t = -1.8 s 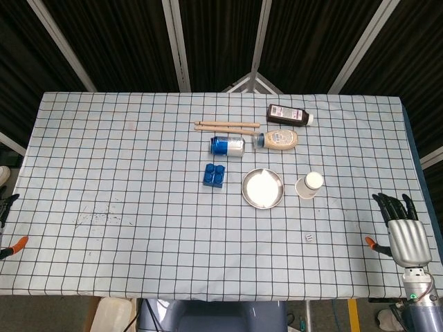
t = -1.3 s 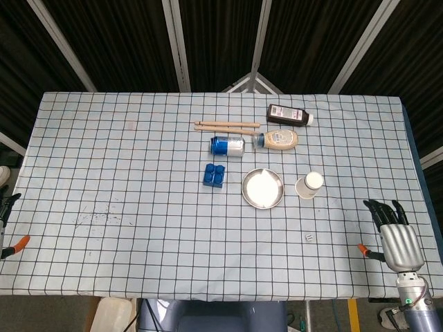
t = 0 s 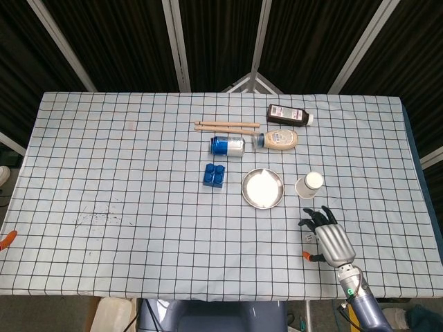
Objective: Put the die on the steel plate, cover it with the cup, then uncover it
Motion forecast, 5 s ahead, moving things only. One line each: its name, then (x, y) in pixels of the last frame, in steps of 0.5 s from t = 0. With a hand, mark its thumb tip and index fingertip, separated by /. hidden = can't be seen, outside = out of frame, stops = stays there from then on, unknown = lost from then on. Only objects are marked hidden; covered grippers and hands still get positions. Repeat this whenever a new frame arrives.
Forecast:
left robot hand: (15, 232)/(0, 193) (18, 233)/(0, 193) (20, 232)/(0, 192) (20, 233)/(0, 192) (21, 233)/(4, 193) (22, 233)/(12, 193) (23, 233)/(13, 193) (23, 233)/(14, 193) (24, 233)/(15, 194) (24, 233)/(14, 194) (22, 233)/(9, 194)
right robot hand: (303, 252)/(299, 224) (306, 251)/(303, 228) (305, 246)/(305, 230) (305, 243)/(304, 230) (307, 241)/(306, 230) (308, 241)/(308, 231) (309, 241)/(309, 232) (309, 241)/(309, 233) (309, 240)/(309, 233) (310, 238)/(309, 231) (309, 235)/(307, 227)

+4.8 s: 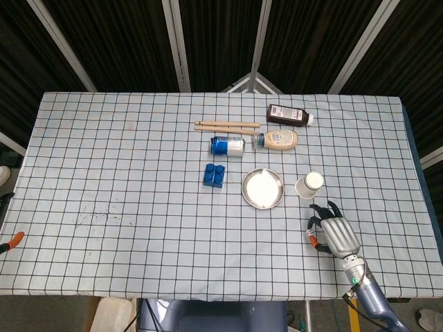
small white die: (309, 232) (305, 228) (278, 205) (273, 193) (267, 190) (262, 189) stops
left robot hand: (23, 233)/(13, 194) (21, 234)/(2, 194) (19, 233)/(0, 193) (19, 233)/(0, 192) (18, 231)/(0, 192) (20, 231)/(0, 191) (21, 230)/(0, 190) (23, 227)/(0, 186) (23, 225)/(0, 185) (19, 223)/(0, 185) (19, 223)/(0, 185)
right robot hand: (311, 237)/(309, 229) (305, 232)/(303, 223) (279, 210)/(277, 201) (274, 197)/(272, 189) (268, 194)/(267, 186) (270, 196)/(263, 166) (284, 198)/(274, 157) (308, 199)/(298, 156) (317, 205)/(307, 163) (316, 198)/(307, 165) (312, 196)/(305, 170)

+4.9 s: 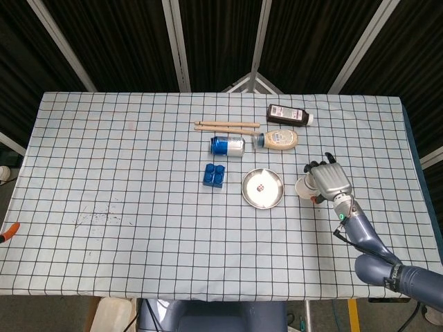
white paper cup: (309, 185) (309, 185) (310, 186) (310, 187) (308, 186) (302, 184) (278, 183) (263, 186) (264, 187) (269, 188) (270, 191)
right robot hand: (312, 198)/(305, 170) (311, 190)/(305, 168) (313, 190)/(307, 170) (312, 191)/(307, 174) (311, 191)/(307, 174) (306, 190)/(300, 172) (281, 189)/(274, 171) (264, 192)/(256, 175) (265, 192)/(257, 175) (271, 193)/(263, 176) (271, 196)/(263, 179)

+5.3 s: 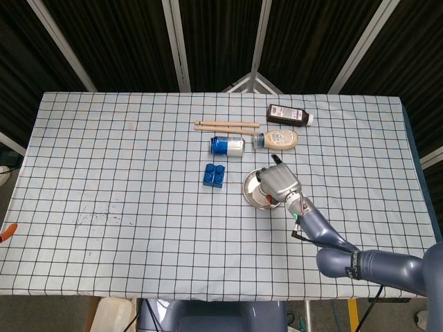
white paper cup: (266, 192) (261, 184) (272, 184) (277, 188) (269, 190) (271, 184) (284, 184) (277, 186) (270, 179) (278, 173) (279, 177)
round steel plate: (264, 189) (264, 189) (269, 187) (273, 187) (272, 190) (272, 190) (276, 187) (276, 187) (271, 186) (271, 182) (271, 179)
right robot hand: (267, 196)/(259, 180) (262, 189)/(254, 173) (274, 189)/(266, 173) (280, 193)/(272, 177) (271, 194)/(262, 178) (273, 188)/(265, 173) (287, 188)/(279, 172) (279, 191)/(271, 175) (271, 183)/(265, 167) (281, 178)/(274, 161) (282, 182)/(276, 166)

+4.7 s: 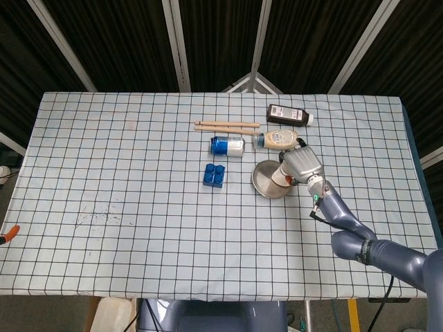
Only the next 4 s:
white paper cup: (284, 173) (276, 181) (262, 176) (280, 169) (300, 194) (314, 189) (314, 190) (319, 190) (317, 187)
right robot hand: (287, 178)/(281, 160) (279, 185)/(272, 169) (262, 181)/(254, 165) (281, 175)/(274, 158) (305, 201)/(298, 183) (318, 196)/(311, 178) (318, 195)/(311, 178) (322, 196)/(315, 179) (320, 201)/(308, 167)

